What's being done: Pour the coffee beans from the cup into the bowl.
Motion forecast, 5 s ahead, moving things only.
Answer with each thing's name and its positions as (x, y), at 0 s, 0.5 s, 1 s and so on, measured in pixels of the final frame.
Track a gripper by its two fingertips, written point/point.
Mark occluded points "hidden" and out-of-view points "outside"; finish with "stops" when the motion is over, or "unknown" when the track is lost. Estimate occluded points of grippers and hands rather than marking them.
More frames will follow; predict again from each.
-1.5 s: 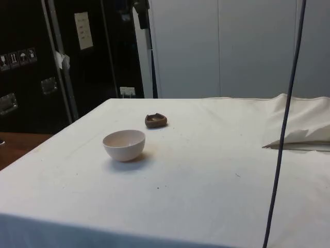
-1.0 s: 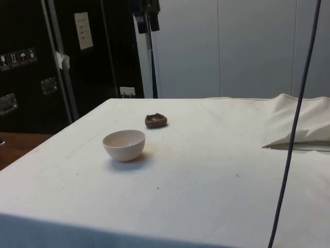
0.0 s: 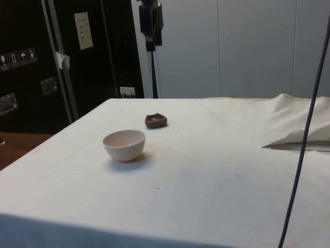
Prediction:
robot gripper: (151, 51)/(158, 45) (152, 61)/(158, 54) (153, 72)/(157, 63) (154, 82)/(156, 72) (154, 92)/(155, 81) (155, 101)/(154, 89) (157, 111)/(153, 99) (159, 120)/(153, 108) (161, 125)/(154, 112) (164, 127)/(156, 114) (164, 128)/(157, 116)

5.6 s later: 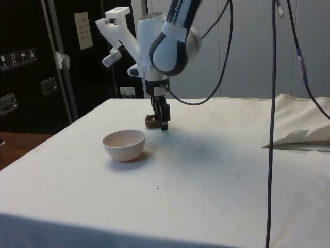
small brown cup: (156, 121) (156, 120) (157, 120) (156, 120) (154, 112) (150, 104) (144, 99) (136, 97) (129, 97) (122, 102) (117, 108)
robot gripper: (164, 130)/(157, 117) (162, 125)/(159, 121) (162, 125)/(160, 121) (161, 125)/(159, 121) (159, 117)/(157, 113) (155, 109)/(153, 105) (149, 103)/(148, 99) (142, 102)/(141, 98) (134, 101)/(134, 98) (127, 107)/(127, 103) (122, 113)/(123, 109)

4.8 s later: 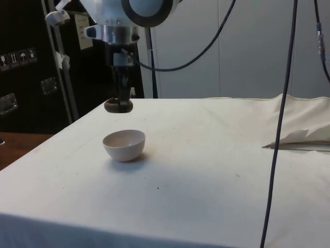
small brown cup: (119, 105) (115, 112) (115, 117) (114, 122) (112, 125) (110, 123) (109, 121) (111, 120) (115, 119) (117, 119) (118, 121)
robot gripper: (123, 110)/(124, 106) (120, 117)/(121, 113) (120, 123)/(120, 119) (119, 128)/(119, 124) (117, 130)/(118, 126) (115, 128)/(116, 124) (114, 125)/(115, 122) (115, 122)/(116, 120) (119, 120)/(119, 118) (121, 120)/(121, 118) (122, 120)/(122, 118)

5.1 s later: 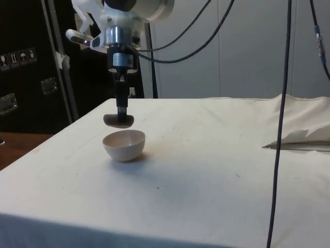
small brown cup: (119, 121) (117, 119) (114, 117) (111, 115) (108, 111) (110, 109) (113, 107) (115, 104) (113, 102) (111, 101) (111, 100)
robot gripper: (122, 120)/(122, 118) (120, 117)/(120, 116) (116, 113)/(117, 112) (113, 109)/(114, 108) (110, 105)/(111, 104) (111, 101)/(112, 101) (113, 98)/(114, 98) (114, 94)/(116, 95) (112, 91)/(114, 92) (111, 89)/(113, 91) (111, 87)/(113, 89)

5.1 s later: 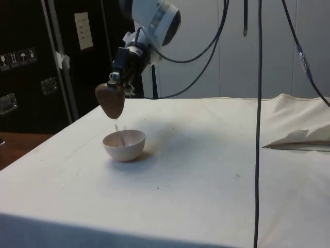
small brown cup: (111, 100) (111, 98) (112, 95) (113, 92) (113, 90) (114, 88) (114, 88) (112, 92) (111, 98) (112, 100) (113, 102)
robot gripper: (111, 86)/(113, 88) (112, 83)/(114, 86) (114, 80)/(115, 82) (115, 76)/(116, 80) (116, 73)/(117, 77) (117, 71)/(118, 74) (117, 71)/(118, 74) (115, 75)/(116, 79) (114, 82)/(115, 85) (114, 86)/(115, 88) (115, 88)/(117, 90)

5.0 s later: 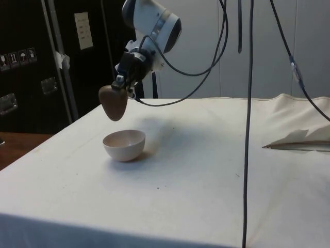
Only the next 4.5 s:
small brown cup: (113, 102) (115, 103) (119, 103) (122, 102) (126, 102) (130, 104) (135, 107) (139, 109) (142, 110) (145, 112)
robot gripper: (115, 88)/(117, 90) (118, 89)/(119, 91) (122, 90)/(123, 92) (125, 90)/(125, 92) (129, 91)/(129, 92) (134, 94)/(134, 95) (139, 98)/(139, 98) (142, 101)/(142, 102) (145, 104)/(145, 104) (148, 107)/(147, 106)

